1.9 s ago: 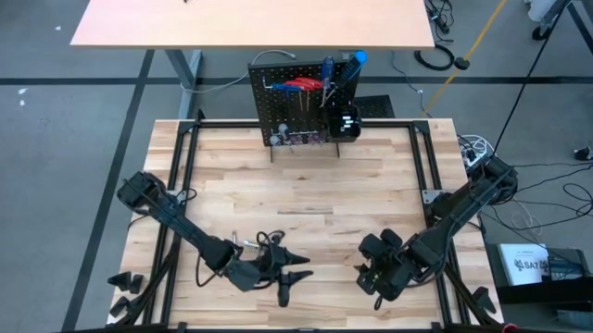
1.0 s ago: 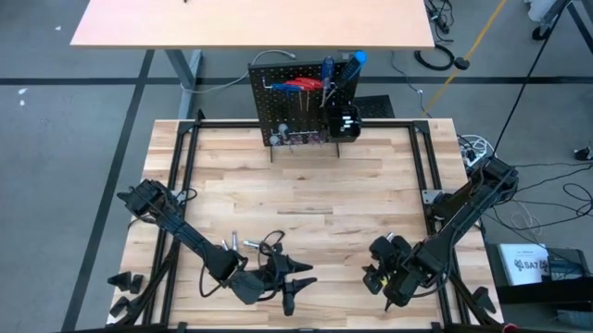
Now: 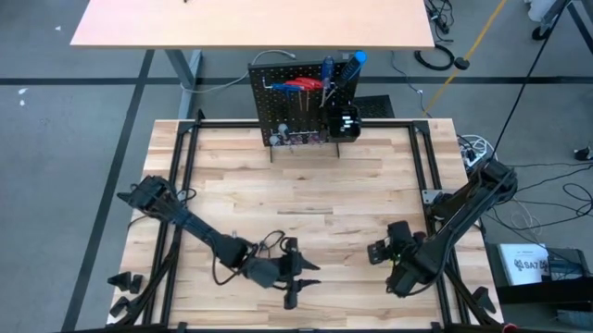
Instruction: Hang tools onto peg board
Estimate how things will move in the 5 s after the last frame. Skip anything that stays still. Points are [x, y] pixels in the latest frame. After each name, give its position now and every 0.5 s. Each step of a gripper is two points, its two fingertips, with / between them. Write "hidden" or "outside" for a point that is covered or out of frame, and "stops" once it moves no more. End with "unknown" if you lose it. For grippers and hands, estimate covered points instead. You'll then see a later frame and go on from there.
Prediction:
long silver socket: hidden hidden hidden hidden hidden [351, 205] [346, 161] hidden hidden hidden hidden
robot's left gripper: [320, 269]/[320, 281] [319, 272]/[318, 284] [315, 269]/[312, 280] [304, 252]/[301, 264] [281, 230]/[279, 242] [280, 226]/[279, 238] [263, 209]/[264, 221] [255, 194]/[256, 205] [255, 199]/[256, 210] stops
robot's right gripper: [378, 241]/[390, 238] [380, 237]/[393, 237] [378, 239]/[391, 239] [379, 240]/[382, 240] [372, 238]/[374, 238] [355, 217]/[356, 217] [346, 160]/[347, 159] [350, 140]/[351, 139] [340, 126]/[342, 125] [344, 117]/[346, 116] [340, 119]/[350, 115]

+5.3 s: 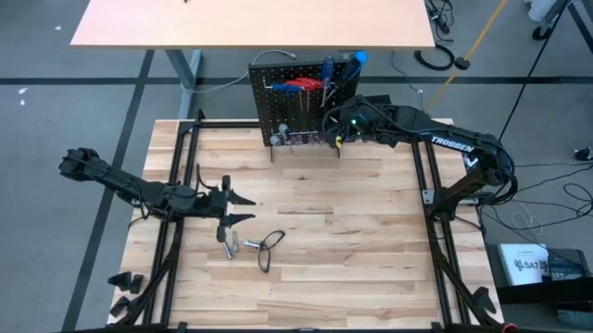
silver socket: [251, 244] [251, 244] [251, 244] [251, 244] [251, 244] [252, 244] [256, 243] [253, 239] [256, 232] [269, 235] [271, 238]
robot's left gripper: [256, 204]/[255, 215] [256, 204]/[255, 215] [256, 206]/[255, 217] [250, 228]/[248, 238] [241, 240]/[242, 249] [248, 239]/[246, 249] [251, 238]/[249, 247] [246, 239]/[245, 242] [254, 225]/[253, 228] [261, 234]/[261, 238] [269, 236]/[269, 240]
robot's right gripper: [335, 126]/[347, 120] [322, 159]/[333, 151] [300, 211]/[309, 201] [282, 232]/[289, 223] [282, 235]/[289, 224] [283, 240]/[289, 228] [283, 240]/[289, 229] [283, 241]/[289, 229] [276, 243]/[281, 231] [273, 247]/[277, 234] [269, 243]/[273, 230]

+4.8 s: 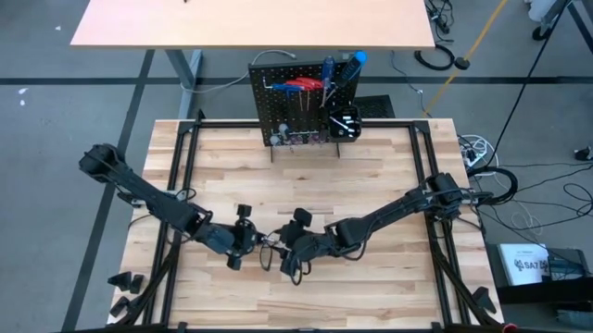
silver socket: [270, 240] [274, 235] [276, 236] [276, 236] [276, 237] [303, 206] [338, 136] [339, 123] hidden hidden [340, 130]
robot's left gripper: [265, 237]/[264, 241] [270, 232]/[270, 236] [272, 235]/[271, 239] [272, 236]/[271, 239] [271, 234]/[270, 242] [254, 222]/[253, 234] [238, 206]/[241, 217] [238, 205]/[241, 217] [238, 205]/[241, 217] [239, 214]/[240, 226] [232, 227]/[236, 236]
robot's right gripper: [270, 245]/[275, 232] [270, 243]/[274, 230] [271, 243]/[275, 230] [275, 239]/[277, 234] [277, 237]/[278, 235] [303, 207]/[304, 205] [338, 141]/[340, 140] [345, 125]/[346, 124] [343, 120]/[349, 118] [333, 132]/[346, 125] [320, 190]/[330, 180]

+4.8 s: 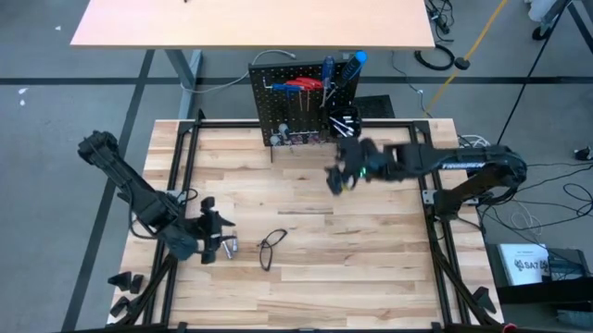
silver socket: [234, 241] [234, 241] [234, 241] hidden hidden hidden [269, 233] [277, 233] [280, 226] [282, 218] [282, 213]
silver socket: [227, 250] hidden [227, 250] [227, 250] hidden hidden hidden hidden [214, 256] stops
robot's left gripper: [236, 225]/[236, 236] [233, 230]/[239, 237] [233, 232]/[240, 237] [232, 235]/[239, 239] [236, 237]/[242, 241] [242, 232]/[243, 233] [270, 239]/[271, 241] [274, 233]/[275, 235] [276, 226]/[277, 228] [280, 218]/[281, 220] [281, 213]/[282, 216]
robot's right gripper: [325, 166]/[336, 157] [317, 210]/[325, 201] [321, 224]/[328, 213] [323, 226]/[329, 215] [322, 226]/[328, 215] [322, 227]/[328, 216] [302, 243]/[304, 229] [282, 240]/[285, 231] [277, 228]/[281, 220] [276, 218]/[279, 213] [280, 211]/[281, 210]

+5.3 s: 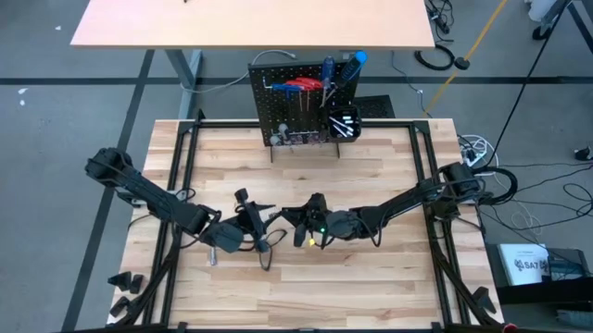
silver socket: [340, 130] [340, 130] [340, 130] [340, 130] [340, 130] [339, 130] [338, 129] [336, 129] [329, 131] stops
silver socket: [282, 213] [320, 169] [346, 122] [347, 122] [348, 122] [348, 123] [347, 123] [347, 124] [341, 125] stops
robot's left gripper: [276, 206]/[280, 215] [254, 210]/[259, 220] [249, 211]/[254, 221] [249, 211]/[254, 221] [249, 211]/[254, 221] [250, 215]/[254, 225] [251, 218]/[255, 228] stops
robot's right gripper: [281, 211]/[282, 210] [322, 170]/[323, 169] [347, 124]/[349, 123] [344, 115]/[346, 115] [337, 119]/[351, 113] [336, 124]/[351, 116] [363, 134]/[364, 134] [358, 131]/[358, 131] [356, 132]/[356, 132] [352, 141]/[352, 141] [348, 139]/[348, 139]

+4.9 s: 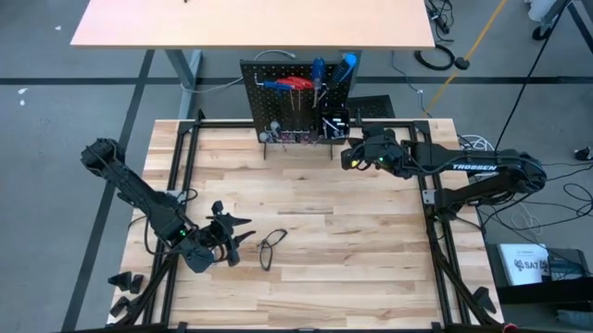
silver socket: [215, 256] [215, 256] hidden hidden hidden hidden [226, 244] [226, 245] [226, 246] [227, 248] hidden
robot's left gripper: [252, 221]/[255, 231] [252, 220]/[255, 230] [237, 238]/[241, 247] [211, 248]/[219, 252] [212, 253]/[220, 257] [229, 245]/[229, 245] [234, 246]/[235, 246] [227, 248]/[228, 248] [222, 246]/[227, 250] stops
robot's right gripper: [348, 139]/[348, 139] [345, 132]/[345, 132] [331, 178]/[331, 178] [314, 220]/[314, 220] [311, 227]/[314, 222] [309, 226]/[313, 221] [306, 231]/[309, 225] stops

